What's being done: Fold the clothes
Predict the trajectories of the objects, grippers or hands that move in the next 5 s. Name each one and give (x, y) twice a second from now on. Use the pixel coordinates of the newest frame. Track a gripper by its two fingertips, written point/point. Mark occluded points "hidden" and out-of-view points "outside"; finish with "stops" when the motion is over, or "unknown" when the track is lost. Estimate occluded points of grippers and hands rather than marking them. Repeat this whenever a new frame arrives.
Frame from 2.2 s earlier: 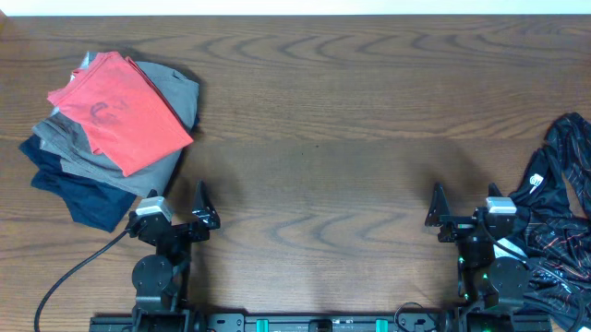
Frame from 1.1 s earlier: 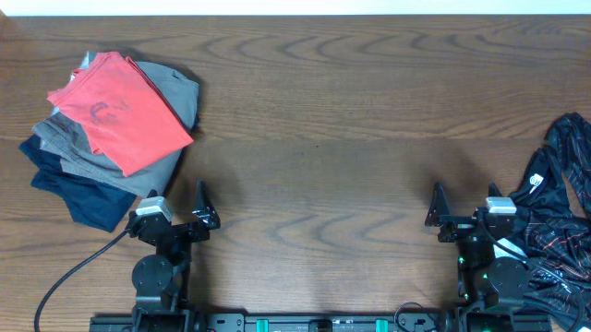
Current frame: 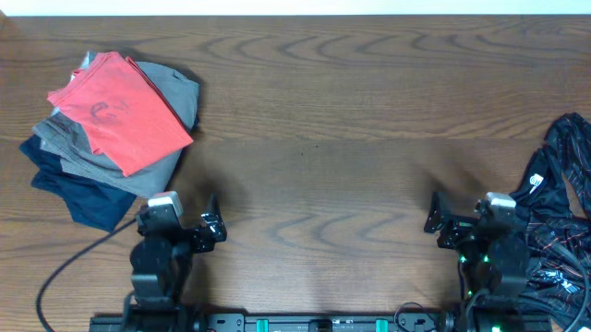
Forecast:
black jersey with contour lines: (565, 223) (560, 223) (552, 223) (525, 200) (477, 174) (453, 162) (453, 162) (453, 162) (452, 162) (446, 160) (441, 159)
robot's left gripper: (170, 204)/(214, 197) (167, 194)/(213, 184) (170, 201)/(215, 190) (170, 201)/(215, 190) (170, 196)/(215, 185) (170, 193)/(215, 182) (230, 185)/(268, 175) (326, 218)/(362, 209) (380, 210)/(414, 204) (348, 164)/(349, 164) (322, 186)/(337, 178)
robot's right gripper: (437, 192)/(482, 200) (459, 182)/(505, 199) (505, 216)/(529, 236) (463, 182)/(463, 182) (345, 100)/(354, 98) (388, 147)/(427, 156) (466, 196)/(506, 222) (473, 199)/(512, 227) (471, 198)/(510, 226) stops

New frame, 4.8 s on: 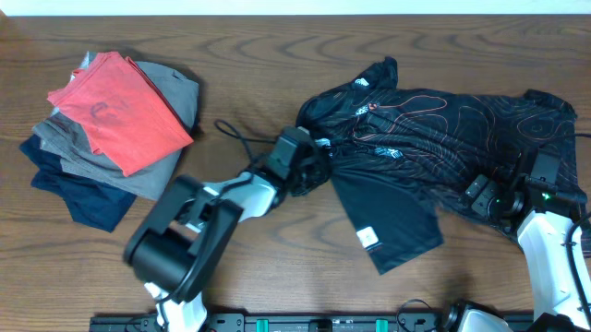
black jersey with contour lines: (441, 159) (440, 160) (439, 160) (436, 163) (429, 169) (427, 172) (427, 172) (421, 175) stops
robot's left gripper: (328, 171)/(329, 170) (336, 198)/(359, 191) (345, 173)/(368, 167) (349, 171)/(350, 171) (284, 206)/(285, 205) (277, 209)/(294, 204) (300, 197)/(303, 196) (282, 202)/(283, 202) (277, 194)/(278, 194) stops
robot's right gripper: (469, 196)/(507, 225) (469, 194)/(508, 223) (469, 194)/(507, 222) (467, 193)/(505, 221) (467, 193)/(505, 221) (467, 193)/(504, 222) (465, 205)/(503, 235) (499, 227)/(527, 269) (503, 259)/(519, 298) (530, 261)/(536, 289) (540, 261)/(544, 278)

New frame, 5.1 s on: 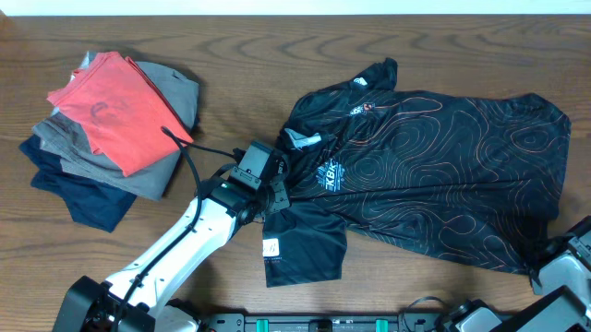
black jersey with contour lines: (418, 176) (416, 168) (393, 154) (376, 118) (371, 66) (366, 15) (368, 51) (372, 108) (372, 137) (366, 122) (365, 119)
robot's left gripper: (276, 197)/(277, 197) (277, 192)/(278, 192) (254, 118)/(255, 118) (201, 100)/(202, 100) (252, 52)/(253, 52) outside (231, 69)/(232, 69) (250, 195)/(251, 195) (248, 199)/(249, 199) (250, 125)/(251, 125) (253, 114)/(254, 114)
robot's right gripper: (542, 264)/(544, 273) (519, 249)/(519, 249) (585, 188)/(585, 188) outside (559, 55)/(559, 55) outside outside (553, 203)/(553, 203) (549, 217)/(549, 217) (538, 164)/(538, 164) (536, 139)/(536, 139)

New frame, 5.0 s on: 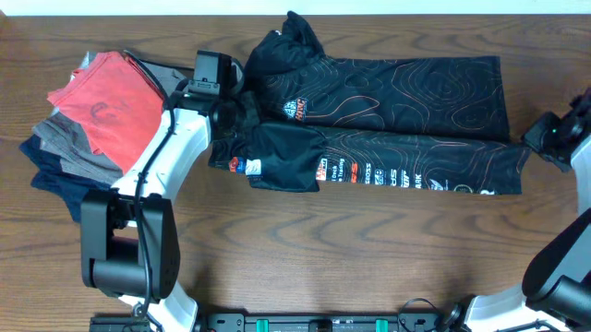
black jersey with contour lines: (365, 119) (364, 118) (363, 118) (363, 118) (363, 117) (363, 116) (363, 116) (363, 116) (364, 123) (366, 141) (368, 159)
robot's left gripper: (253, 114)/(254, 114) (240, 109)/(262, 102) (267, 143)/(291, 139) (300, 159)/(324, 161) (315, 159)/(316, 159) (321, 114)/(322, 114) (292, 114)/(319, 115) (204, 149)/(233, 139) (210, 153)/(224, 148) (222, 158)/(224, 157) (215, 212)/(216, 211)
robot's right gripper: (536, 139)/(536, 139) (507, 125)/(527, 142) (491, 165)/(507, 179) (484, 177)/(500, 191) (484, 177)/(501, 191) (484, 177)/(501, 191) (483, 177)/(502, 193) (482, 180)/(502, 196) (483, 179)/(504, 196) (499, 187)/(499, 187) (517, 226)/(517, 226)

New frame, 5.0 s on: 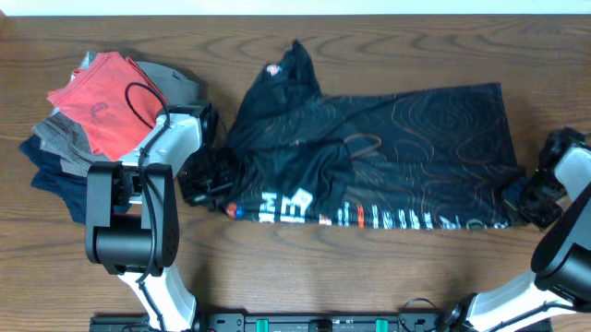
black jersey with contour lines: (368, 159) (367, 176) stops
robot's left gripper: (215, 212)/(216, 211) (210, 230)/(216, 228) (206, 124)/(241, 113) (231, 91)/(263, 84) (255, 97)/(283, 93) (268, 98)/(269, 98) (268, 100)/(269, 100) (274, 106)/(275, 106) stops
robot's right gripper: (517, 226)/(517, 226) (519, 227)/(524, 232) (522, 161)/(549, 188) (501, 160)/(531, 182) (501, 160)/(531, 183) (503, 162)/(529, 182) (475, 130)/(503, 146) (473, 89)/(499, 106) (486, 94)/(502, 106) (484, 95)/(499, 105) (492, 104)/(492, 104)

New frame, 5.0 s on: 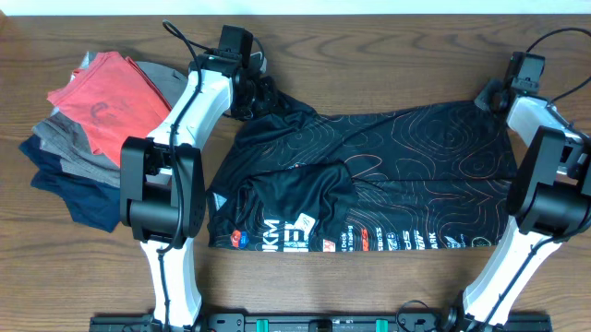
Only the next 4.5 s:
black jersey with contour lines: (367, 180) (365, 186) (366, 207) (368, 211) (369, 213) (369, 213) (369, 213) (368, 213) (368, 212) (375, 211)
robot's left gripper: (272, 108)/(273, 108) (260, 109)/(261, 108) (249, 161)/(250, 161) (244, 203)/(244, 203) (233, 227)/(247, 223) (231, 224)/(251, 218) (237, 209)/(256, 203) (238, 208)/(257, 202) (239, 207)/(255, 202) (236, 193)/(252, 188)
robot's right gripper: (492, 104)/(492, 104) (528, 133)/(528, 133) (547, 183)/(547, 183) (548, 191)/(548, 191) (538, 207)/(554, 218) (517, 199)/(540, 215) (507, 203)/(537, 220) (500, 205)/(523, 217) (513, 212)/(513, 212) (519, 189)/(519, 189)

